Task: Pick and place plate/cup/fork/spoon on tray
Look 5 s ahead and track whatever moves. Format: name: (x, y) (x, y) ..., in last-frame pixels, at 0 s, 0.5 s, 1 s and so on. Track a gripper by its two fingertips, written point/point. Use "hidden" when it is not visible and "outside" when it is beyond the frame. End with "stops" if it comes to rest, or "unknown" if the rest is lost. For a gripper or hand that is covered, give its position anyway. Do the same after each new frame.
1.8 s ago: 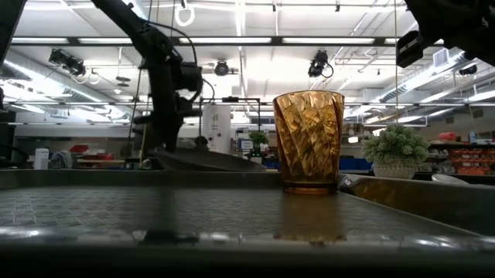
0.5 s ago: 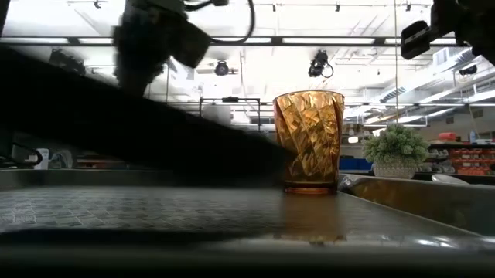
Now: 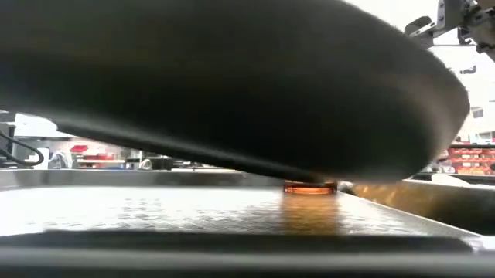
dark round plate: (197, 91) (189, 142) (191, 172) (203, 182) (196, 178) (195, 178) (213, 179) (232, 180) stops
left gripper: (116, 69)/(128, 69) (128, 139)/(139, 139) (135, 149)/(145, 149) (93, 170)/(110, 170) (41, 176)/(67, 175) (46, 178)/(73, 176) (60, 176)/(84, 175) (46, 175)/(67, 173) (2, 173)/(16, 171) (0, 171)/(0, 170) outside
right gripper: outside outside (386, 69)/(389, 63) (408, 72)/(414, 75) (433, 107)/(444, 109) (438, 103)/(453, 105) (454, 147)/(473, 147) (454, 176)/(480, 178) (437, 192)/(466, 195) (439, 179)/(464, 182) (445, 124)/(465, 127)

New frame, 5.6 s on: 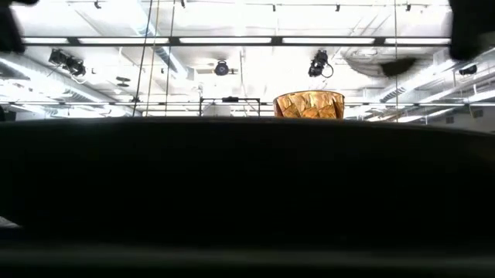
fork with brown handle: (429, 59) (344, 44) (260, 29) (221, 14) hidden hidden hidden hidden hidden (29, 42) hidden

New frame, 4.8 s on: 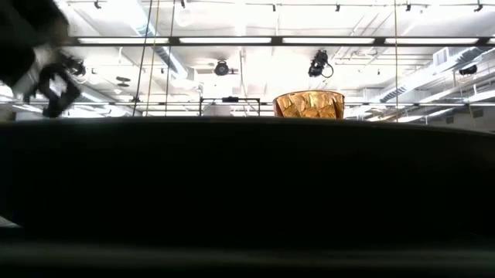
dark round plate: (232, 180) (232, 180) (232, 180) (232, 180) (232, 180) (232, 180) (232, 180) (235, 180) (242, 180) (249, 181) (251, 181)
dark textured tray: (209, 210) (209, 210) (209, 210) (209, 210) (209, 210) (209, 210) (209, 210) (210, 210) (214, 212) (217, 213) (219, 213)
left gripper: (4, 83)/(15, 81) (6, 142)/(18, 141) (6, 191)/(18, 191) (0, 197)/(12, 197) (3, 190)/(21, 189) (7, 179)/(31, 177) (0, 196)/(16, 196) (0, 199)/(12, 199) (0, 195)/(14, 195) (0, 191)/(15, 191) (0, 195)/(15, 195)
right gripper: outside outside outside (197, 11)/(193, 1) (186, 17)/(170, 3) (178, 13)/(174, 2) (181, 8)/(177, 2) (186, 0)/(184, 0) outside outside outside

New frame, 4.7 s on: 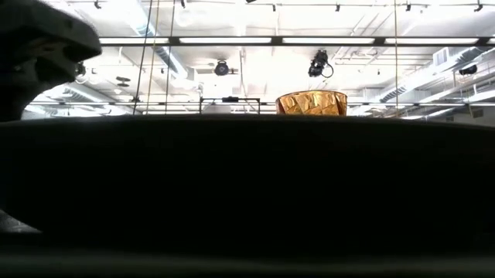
spoon with wooden handle: hidden hidden hidden hidden hidden hidden hidden hidden hidden (439, 31) (382, 20)
left gripper: (0, 189)/(15, 189) (0, 192)/(15, 192) (16, 154)/(29, 153) (87, 75)/(91, 66) (121, 63)/(127, 56) (156, 52)/(164, 45) (156, 51)/(165, 44) (148, 52)/(157, 46) (148, 53)/(158, 46) outside outside
right gripper: outside outside (240, 18)/(235, 0) (386, 56)/(384, 18) (404, 120)/(415, 101) (422, 184)/(446, 184) (422, 199)/(443, 202) (418, 202)/(432, 204) (464, 178)/(476, 180) (428, 56)/(438, 50) (360, 20)/(366, 14)

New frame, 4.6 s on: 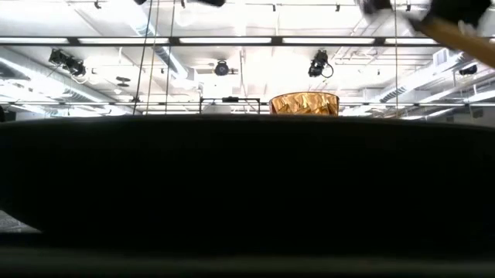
spoon with wooden handle: (439, 31) (367, 18) (295, 5) hidden hidden hidden hidden hidden (94, 42) hidden hidden
right gripper: (416, 29)/(425, 22) (346, 17)/(352, 12) (275, 5)/(278, 2) outside outside outside outside outside (344, 0)/(346, 0) outside outside

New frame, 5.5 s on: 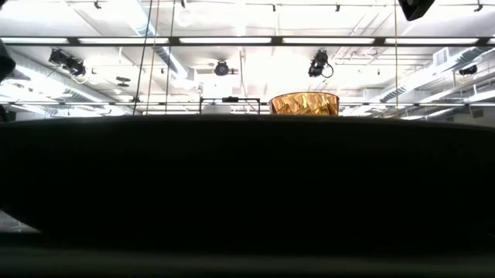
dark round plate: (251, 181) (246, 181) (243, 181) (240, 181) (240, 181) (240, 181) (244, 181) (249, 181) stops
right gripper: outside outside outside outside outside outside outside outside outside (354, 9)/(361, 6) (346, 50)/(353, 33)

